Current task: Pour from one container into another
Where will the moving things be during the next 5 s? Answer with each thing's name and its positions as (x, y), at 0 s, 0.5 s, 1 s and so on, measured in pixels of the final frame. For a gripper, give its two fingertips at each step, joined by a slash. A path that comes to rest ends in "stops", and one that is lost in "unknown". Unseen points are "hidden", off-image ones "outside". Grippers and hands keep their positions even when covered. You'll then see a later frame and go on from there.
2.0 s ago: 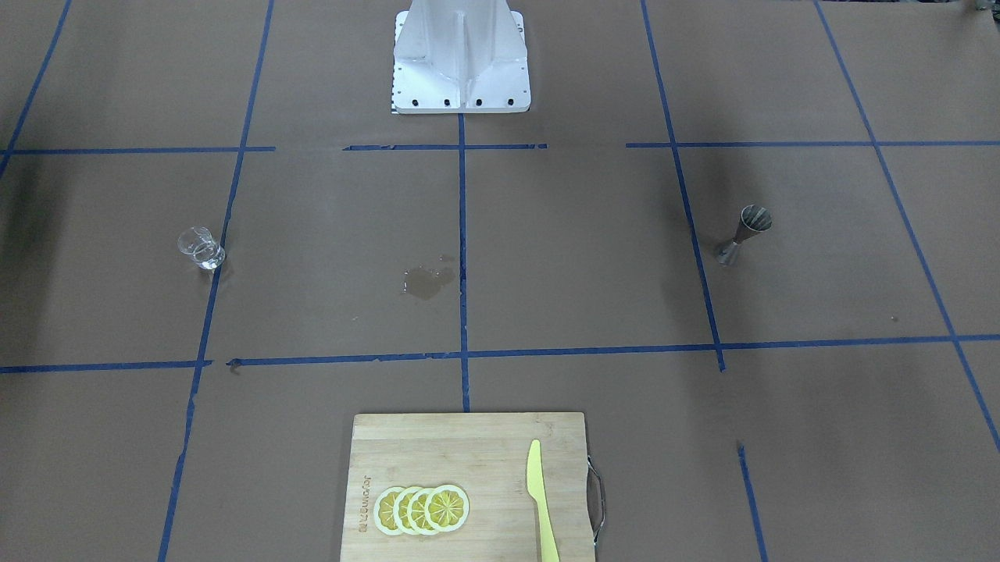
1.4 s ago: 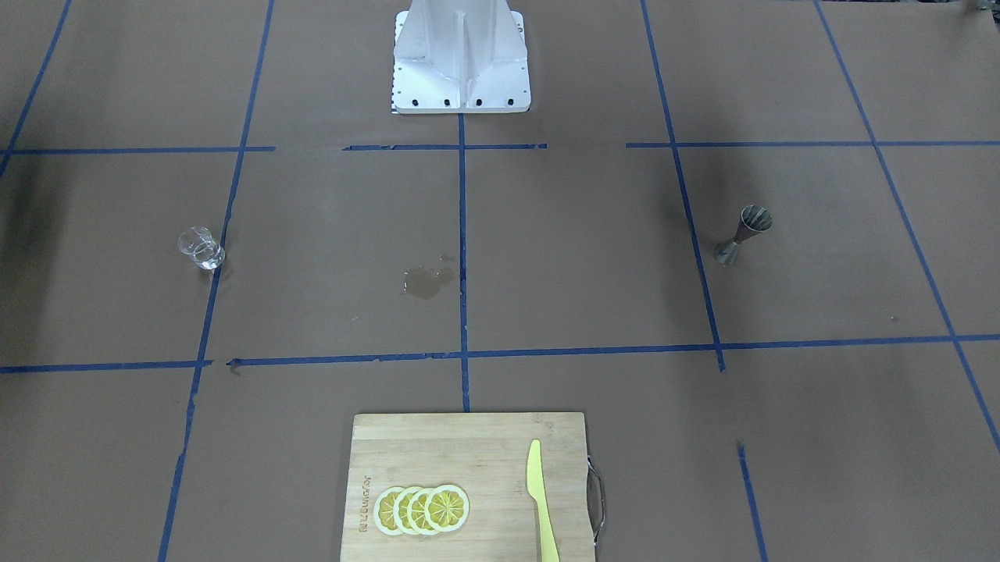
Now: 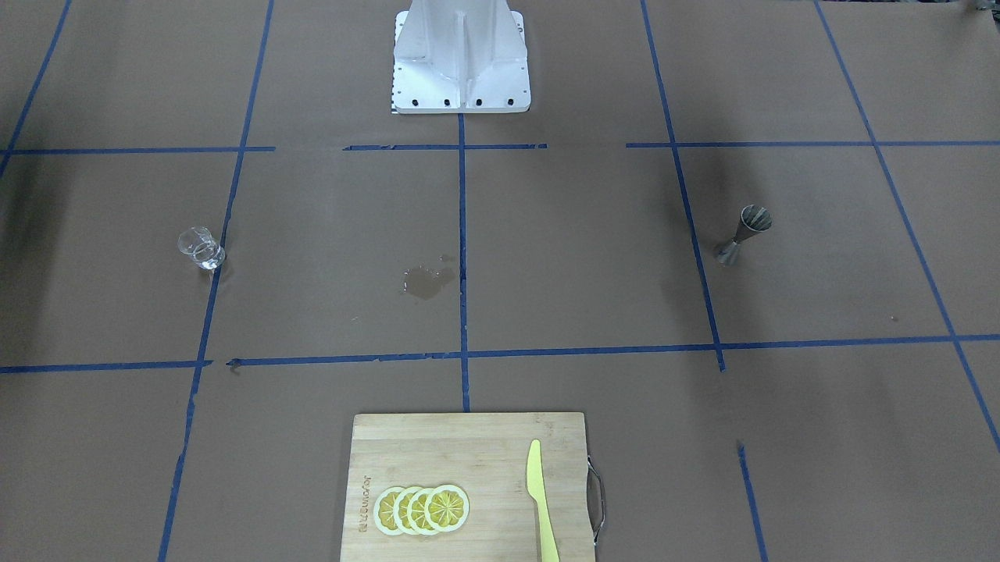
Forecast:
robot's left gripper: outside outside outside/(957, 225) (871, 261)/(815, 238) (796, 218)/(740, 200) (809, 190)/(751, 179) (784, 184)/(732, 178) (787, 191)/(737, 188) (765, 206)/(715, 204) (764, 219)/(713, 219) (754, 227)/(704, 228)

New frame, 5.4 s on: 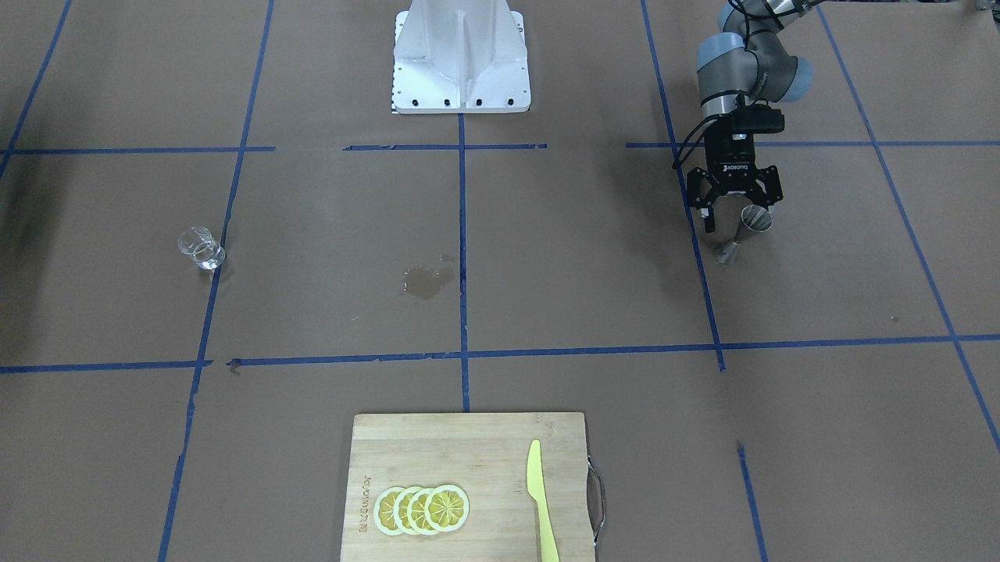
steel jigger: (745, 233) (745, 233) (745, 233) (745, 233) (746, 233) (746, 233) (745, 231) (741, 224) (737, 218) (701, 213) (672, 213)
robot's left gripper: (763, 232)/(713, 234) (772, 238)/(722, 242) (772, 243)/(726, 246) (766, 245)/(726, 248) (765, 247)/(728, 249) (761, 250)/(729, 252) (748, 251)/(736, 252) (744, 243)/(732, 242) (736, 240)/(724, 239) (701, 235)/(687, 233) (673, 234)/(659, 232)
robot's right gripper: outside outside outside outside outside outside outside outside outside outside (112, 284)/(52, 301)

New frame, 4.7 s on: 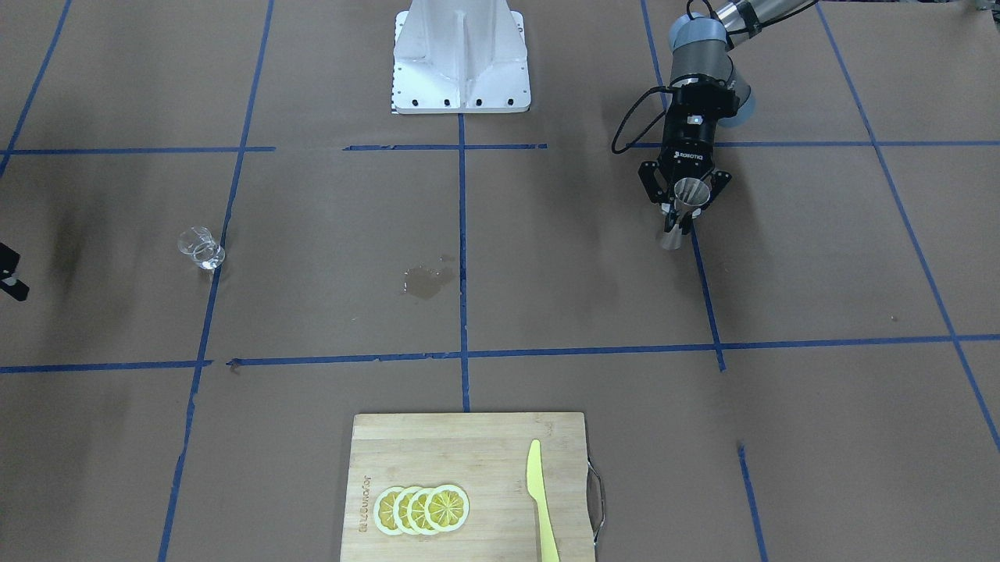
steel jigger: (684, 211) (665, 215) (645, 218) (628, 222) (625, 223) stops
robot's left gripper: (685, 234)/(671, 232) (667, 236)/(654, 233) (647, 245)/(634, 243) (627, 247)/(613, 245) stops
robot's right gripper: (33, 291)/outside (148, 263)/(90, 278) (203, 212)/(145, 221) (227, 190)/(168, 196) (231, 206)/(175, 210) (237, 214)/(182, 217) (244, 229)/(192, 231) (239, 240)/(187, 240) (235, 246)/(183, 246) (238, 253)/(187, 252) (238, 256)/(189, 256)

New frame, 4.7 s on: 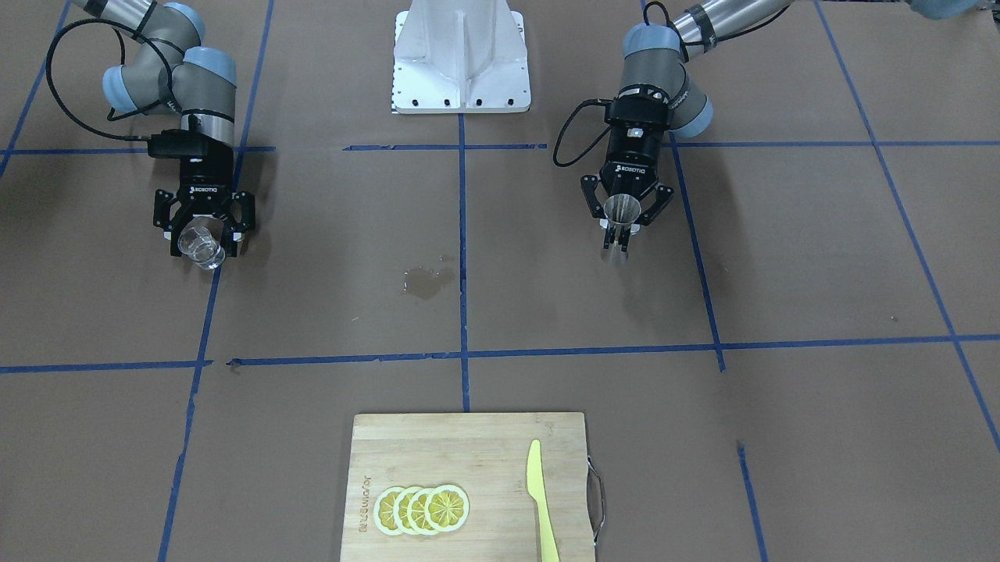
steel jigger: (620, 226) (620, 226) (620, 226) (604, 225) (571, 225) (539, 224) (515, 217) (490, 211) (481, 206) (473, 200) (464, 193)
small clear glass cup: (202, 248) (204, 248) (205, 247) (212, 238) (230, 220) (252, 199) (301, 169) (350, 139) (377, 129) (401, 121) (412, 122)
robot's left gripper: (622, 251)/(608, 249) (622, 250)/(608, 248) (622, 249)/(608, 247) (617, 249)/(603, 247) (585, 248)/(571, 245) (536, 251)/(523, 247) (496, 244)/(485, 237) (484, 235)/(474, 228) (478, 232)/(469, 225) (469, 225)/(460, 218) (462, 217)/(453, 209)
robot's right gripper: (238, 254)/(188, 254) (237, 257)/(191, 257) (228, 261)/(198, 261) (232, 254)/(200, 254) (250, 233)/(216, 235) (280, 215)/(245, 219) (328, 194)/(291, 199) (378, 155)/(341, 161) (409, 139)/(372, 145) (432, 132)/(396, 136) (439, 136)/(403, 138)

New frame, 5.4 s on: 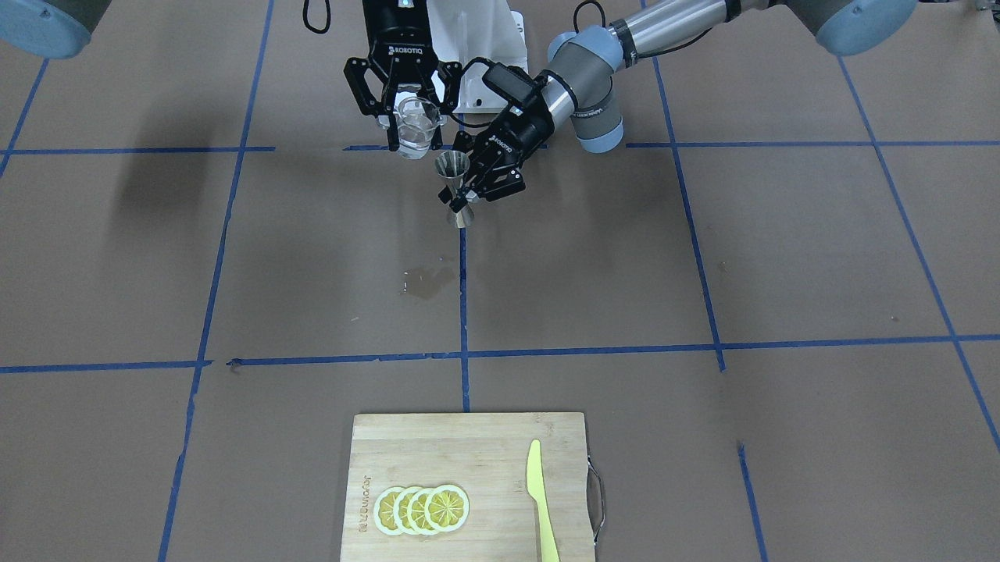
robot's right gripper: (439, 144)/(403, 146) (433, 154)/(397, 154) (431, 155)/(395, 155) (429, 152)/(394, 152) (429, 151)/(394, 151) (428, 152)/(394, 151) (425, 151)/(391, 150) (419, 153)/(387, 150) stops

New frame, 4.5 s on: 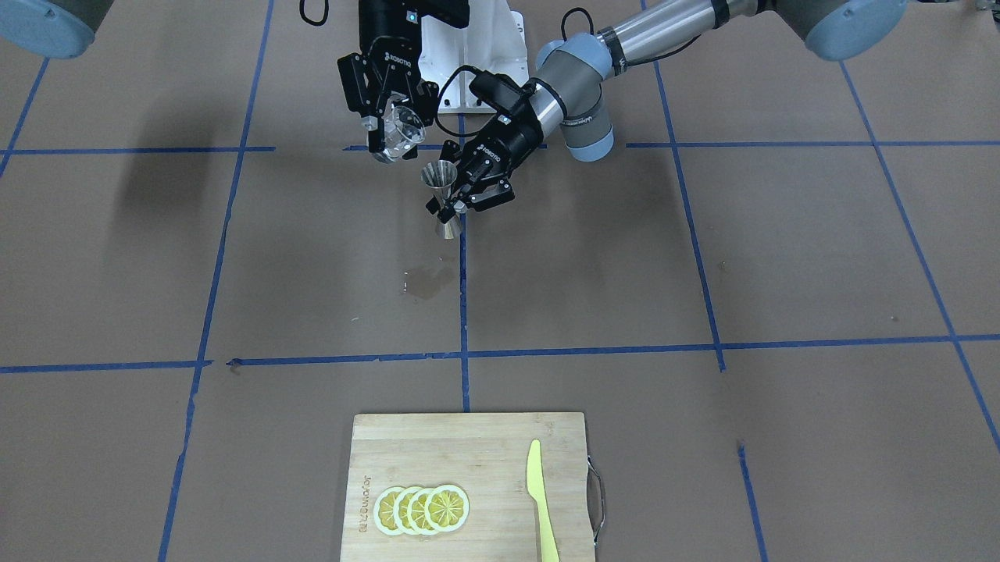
steel jigger: (444, 197) (441, 195) (438, 194) (436, 193) (434, 192) (431, 188) stops

